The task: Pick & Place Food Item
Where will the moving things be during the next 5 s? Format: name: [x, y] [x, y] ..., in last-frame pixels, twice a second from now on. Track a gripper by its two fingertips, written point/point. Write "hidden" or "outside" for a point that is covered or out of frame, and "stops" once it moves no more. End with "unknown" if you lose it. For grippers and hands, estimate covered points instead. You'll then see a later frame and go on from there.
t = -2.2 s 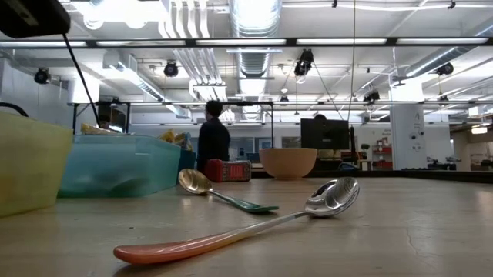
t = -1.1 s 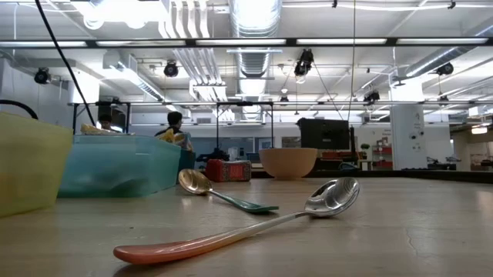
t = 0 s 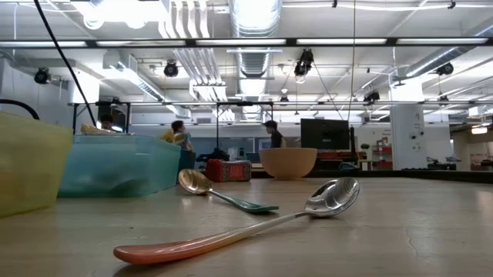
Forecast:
gold spoon with green handle: [225, 195] [225, 195] [225, 195] [225, 195] [225, 195] [225, 195] [225, 195] [225, 195] [225, 195] [221, 195] [210, 197]
robot's left gripper: outside outside outside outside [168, 28]/outside [223, 85]/[262, 60] [192, 134]/[237, 126] [190, 161]/[233, 157] [202, 166]/[230, 163] [192, 193]/[221, 190] [187, 200]/[217, 197]
robot's right gripper: outside outside outside outside outside [442, 5]/[441, 22] [454, 23]/[452, 41] [451, 13]/[448, 34] [450, 1]/[447, 25] outside/[444, 22] outside/[447, 22]

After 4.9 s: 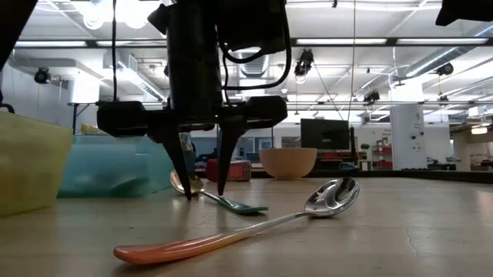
gold spoon with green handle: [216, 196] [190, 199] [185, 144] [181, 89] [167, 54] [116, 98] [85, 125] hidden hidden hidden hidden
robot's left gripper: [188, 200]/[218, 197] [192, 201]/[200, 200] [216, 189]/[217, 189] [262, 138]/[263, 138] [183, 43]/[183, 43] [113, 84]/[114, 84] [62, 138]/[62, 138] [69, 153]/[69, 153] [59, 172]/[59, 171] [56, 180]/[56, 180] [60, 180]/[58, 179]
robot's right gripper: outside/[445, 23] outside/[449, 21] outside/[455, 20] outside/[456, 19] outside/[463, 20] [460, 3]/[454, 28] outside/[451, 23] outside/[447, 20] outside/[446, 17] stops

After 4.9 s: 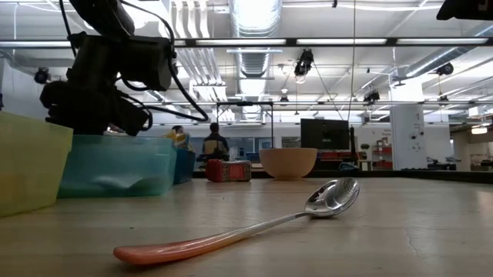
silver spoon with orange handle: [243, 227] [243, 227] [243, 227] [243, 227] [243, 227] [243, 227] [243, 227] [243, 229] [227, 220] [210, 212] [207, 198]
robot's left gripper: [61, 181]/[59, 180] [82, 142]/[88, 141] [182, 66]/[201, 48] [237, 67]/[259, 46] [287, 108]/[322, 82] [275, 186]/[308, 179] [289, 190]/[323, 183] [284, 203]/[317, 201] [273, 211]/[304, 212] [244, 213]/[250, 214] [245, 207]/[245, 207]
robot's right gripper: outside/[446, 17] outside/[446, 17] outside/[446, 17] [452, 3]/[451, 28] [448, 6]/[449, 26] outside outside outside outside stops

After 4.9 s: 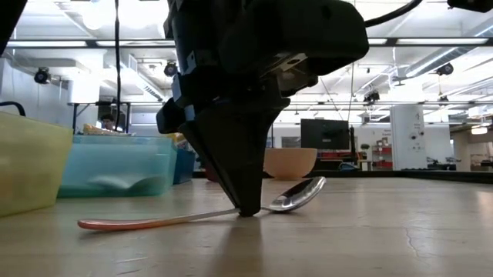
silver spoon with orange handle: [206, 212] [208, 144] [158, 5] [107, 36] [74, 91] [66, 127] hidden hidden hidden hidden hidden
robot's left gripper: [245, 211]/[245, 211] [253, 139]/[253, 139] [193, 14]/[193, 14] [132, 32]/[132, 32] [101, 95]/[101, 95] [83, 132]/[83, 132] [84, 147]/[84, 147] [82, 161]/[82, 161] [88, 177]/[88, 177] [97, 174]/[97, 174] [86, 175]/[91, 171]
robot's right gripper: outside outside outside outside/[444, 6] outside outside/[431, 4] outside/[429, 6] outside/[428, 5] outside/[424, 1] stops

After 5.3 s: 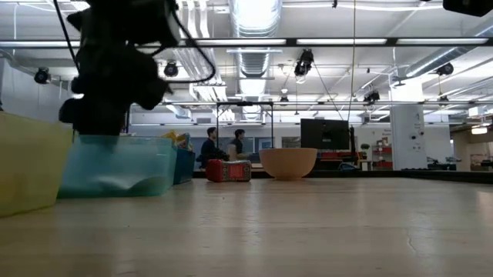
robot's left gripper: [95, 160]/[108, 152] [164, 96]/[178, 83] [200, 84]/[214, 70] [226, 110]/[240, 97] [226, 113]/[240, 101] [217, 118]/[235, 107] [222, 120]/[243, 106] [227, 141]/[245, 127] [226, 138]/[244, 127] [220, 140]/[241, 130] [218, 156]/[237, 150]

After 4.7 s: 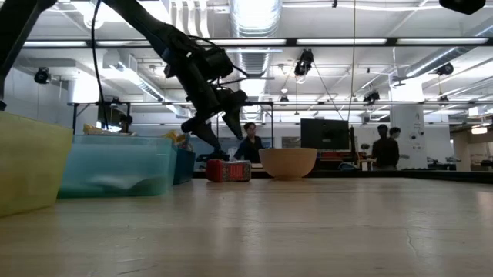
red spice tin: [228, 171] [230, 171] [231, 171] [233, 171] [236, 171] [242, 158] [252, 110] [255, 89] [255, 69] [256, 49] [253, 39]
robot's left gripper: [219, 145]/[240, 136] [221, 158]/[237, 158] [222, 158]/[237, 158] [226, 158]/[241, 158] [223, 178]/[239, 180] [227, 176]/[239, 176] [239, 121]/[254, 90] [240, 105]/[256, 67] [242, 79]/[254, 33] [240, 62]/[249, 13] [240, 55]/[247, 4]
robot's right gripper: outside outside outside outside outside outside outside outside [307, 10]/[300, 4] [283, 26]/[274, 22] [274, 45]/[262, 41]

